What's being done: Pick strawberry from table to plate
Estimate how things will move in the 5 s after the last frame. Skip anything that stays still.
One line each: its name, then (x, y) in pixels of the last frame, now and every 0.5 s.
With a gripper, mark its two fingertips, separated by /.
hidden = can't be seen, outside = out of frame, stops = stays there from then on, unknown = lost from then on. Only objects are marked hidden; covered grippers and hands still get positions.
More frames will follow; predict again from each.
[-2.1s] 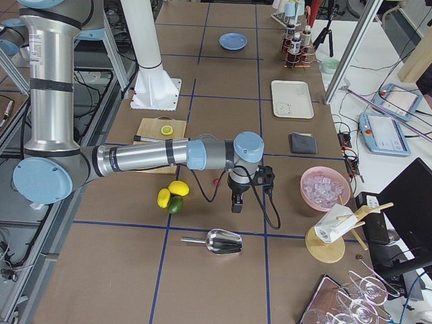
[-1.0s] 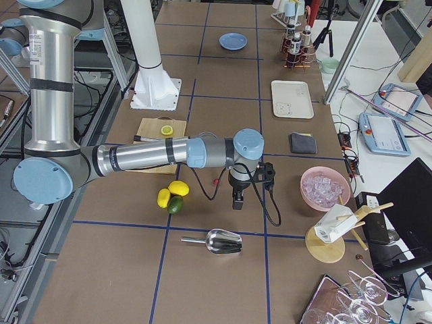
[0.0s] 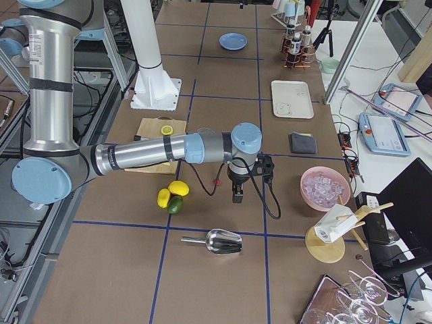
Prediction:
blue plate: (233, 41) (233, 41) (233, 41) (233, 41) (233, 41) (229, 42) (230, 44) (231, 58) (230, 77) (230, 94) (231, 95)
robot's left gripper: (244, 7)/(240, 10) (240, 22)/(236, 26) (238, 30)/(235, 34) (236, 33)/(233, 37) (234, 36)/(233, 38) (232, 37)/(232, 37) (230, 36)/(230, 36) (227, 60)/(227, 60) (223, 80)/(223, 81) (224, 86)/(224, 87) (225, 86)/(225, 86)
robot's right gripper: (235, 177)/(235, 199) (236, 175)/(237, 197) (235, 173)/(236, 194) (234, 171)/(235, 192) (233, 171)/(235, 192) (233, 171)/(235, 192) (233, 170)/(234, 191) (232, 169)/(234, 190) (232, 168)/(234, 190) (233, 168)/(234, 189) (232, 163)/(234, 184)

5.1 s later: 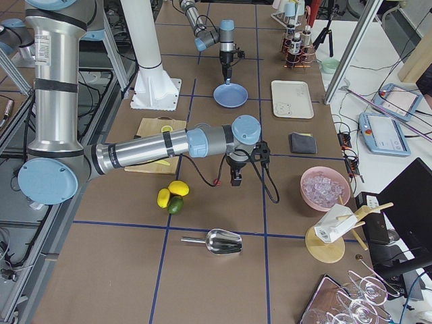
small red strawberry: (217, 182) (217, 182) (217, 182) (217, 182) hidden hidden hidden hidden hidden (224, 89) (226, 91)
robot's left gripper: (225, 84)/(226, 85) (226, 78)/(229, 80) (227, 77)/(230, 79) (228, 77)/(231, 79) (227, 77)/(231, 79) (227, 77)/(231, 79) (229, 74)/(232, 76) (234, 64)/(236, 66) (237, 44)/(236, 47) (239, 31)/(236, 35) (240, 30)/(237, 35)
robot's right gripper: (231, 161)/(233, 182) (227, 160)/(228, 178) (221, 169)/(221, 185) (219, 174)/(219, 187) (217, 176)/(217, 189) (217, 180)/(216, 188) (219, 165)/(218, 171) (228, 127)/(227, 133) (224, 94)/(221, 98) (225, 89)/(222, 93) (228, 92)/(225, 96)

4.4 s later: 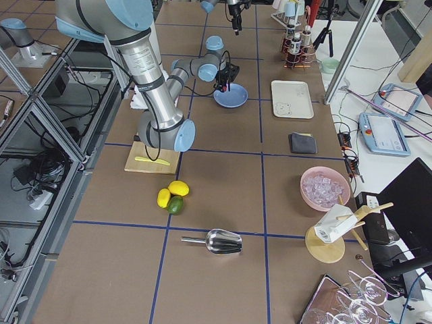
small red strawberry: (224, 88) (226, 91) (228, 93) (229, 94) (230, 95) (230, 95) (231, 96) (231, 96) (231, 96) hidden hidden
robot's left gripper: (239, 32)/(236, 36) (240, 30)/(237, 35) (240, 30)/(237, 34) (240, 30)/(237, 35) (240, 30)/(237, 35) (240, 30)/(237, 35) (240, 30)/(237, 35) (240, 30)/(237, 35) (239, 27)/(236, 32) (241, 14)/(235, 20) (237, 4)/(231, 8)
robot's right gripper: (225, 88)/(222, 92) (227, 91)/(225, 95) (228, 94)/(226, 97) (229, 93)/(227, 97) (231, 94)/(229, 98) (231, 95)/(229, 98) (231, 95)/(229, 100) (233, 89)/(226, 99) (234, 88)/(227, 100) (235, 110)/(231, 124) (235, 141)/(234, 158)

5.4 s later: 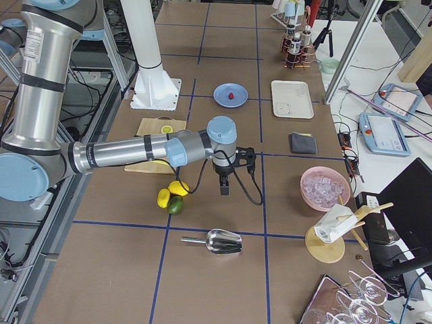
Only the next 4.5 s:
robot's left gripper: outside/(231, 2) outside outside outside outside outside outside stops
robot's right gripper: (225, 172)/(225, 193) (216, 190)/(215, 213) (220, 186)/(219, 209) (223, 185)/(221, 208) (222, 185)/(221, 208) (223, 186)/(221, 208) (223, 185)/(221, 208) (224, 183)/(223, 206) (224, 183)/(224, 206) (227, 187)/(228, 209)

